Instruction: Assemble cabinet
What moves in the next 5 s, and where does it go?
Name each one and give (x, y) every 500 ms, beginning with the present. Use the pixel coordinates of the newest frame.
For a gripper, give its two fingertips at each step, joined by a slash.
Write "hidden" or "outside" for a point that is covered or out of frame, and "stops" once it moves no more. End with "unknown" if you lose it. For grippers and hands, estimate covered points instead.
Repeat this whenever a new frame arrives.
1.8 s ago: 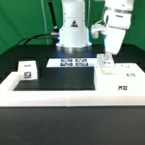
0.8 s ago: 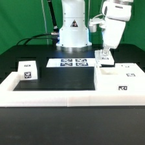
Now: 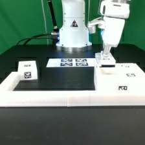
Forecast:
white cabinet door: (105, 58) (104, 60) (103, 61) (104, 62) (104, 63) (106, 65) (108, 67) (110, 69) (111, 70) (112, 71) (112, 71)
gripper: (106, 55)/(105, 55) (104, 56)/(104, 56) (103, 58)/(103, 57) (103, 58)/(103, 58) (105, 59)/(104, 59) (105, 59)/(105, 59) (108, 63)/(108, 62) (110, 66)/(110, 65) (111, 68)/(111, 67) (112, 69)/(111, 68) (112, 69)/(111, 68)

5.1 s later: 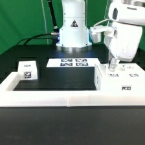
gripper: (112, 69)/(111, 68) (113, 70)/(109, 65) (105, 63)/(101, 57) (98, 56)/(103, 52) (99, 57)/(103, 53) (93, 58)/(111, 56) (94, 59)/(117, 57) (99, 69)/(124, 68) (101, 75)/(125, 74) (99, 75)/(124, 74) (97, 78)/(122, 77)

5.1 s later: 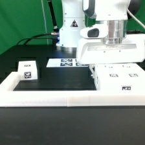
white cabinet door: (112, 72) (112, 72) (112, 71) (112, 70) (112, 67) (111, 64) (113, 62) (114, 60) (112, 62) (113, 68) (113, 72)
white cabinet body: (121, 79) (121, 79) (121, 79) (121, 77) (121, 74) (121, 70) (122, 67) (123, 64) (121, 64) (122, 67) (123, 68)
gripper: (97, 78)/(123, 77) (99, 78)/(125, 77) (106, 78)/(118, 77) (112, 78)/(113, 78) (112, 76)/(112, 76) (113, 62)/(113, 62) (115, 50)/(115, 50) (116, 46)/(116, 46) (115, 43)/(115, 43) (118, 38)/(118, 38) (116, 38)/(120, 38)

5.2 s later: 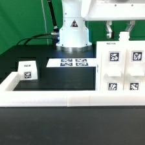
white cabinet top block: (28, 70) (28, 70) (28, 70) (28, 70) (28, 70) (28, 70) (28, 70) (28, 70) (29, 70) (36, 59) (59, 40)
gripper: (114, 38)/(122, 38) (94, 43)/(118, 42) (50, 53)/(74, 51) (40, 54)/(65, 52) (31, 57)/(55, 55) (16, 63)/(41, 61) (13, 69)/(37, 65) (14, 72)/(38, 69) (18, 72)/(35, 70) (25, 63)/(42, 60) (46, 42)/(64, 40)

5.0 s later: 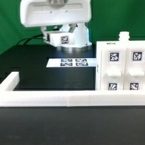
white cabinet top block: (59, 40) (69, 36) (79, 32) (96, 25) (113, 14) (121, 15) (124, 21) (126, 25) (127, 28) (127, 31) (127, 31)
gripper: (46, 42)/(64, 40) (73, 31)/(92, 30) (71, 33)/(89, 32) (84, 27)/(103, 26) (104, 14)/(125, 13) (105, 18)/(126, 17) (111, 23)/(132, 23) (114, 28)/(134, 28) (115, 30)/(136, 29) (115, 34)/(136, 33) (115, 35)/(136, 34)

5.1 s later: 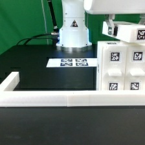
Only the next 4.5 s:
white cabinet top block: (127, 31) (127, 31) (128, 31) (126, 32) (125, 32) (126, 32) (127, 32) (127, 33) (126, 33) (125, 33)
gripper: (115, 35)/(136, 34) (115, 35)/(136, 34) (114, 34)/(138, 35) (114, 34)/(138, 35) (116, 33)/(138, 36) (119, 34)/(134, 36) (124, 34)/(130, 37) (127, 34)/(127, 37) (130, 32)/(130, 36) (134, 18)/(136, 19)

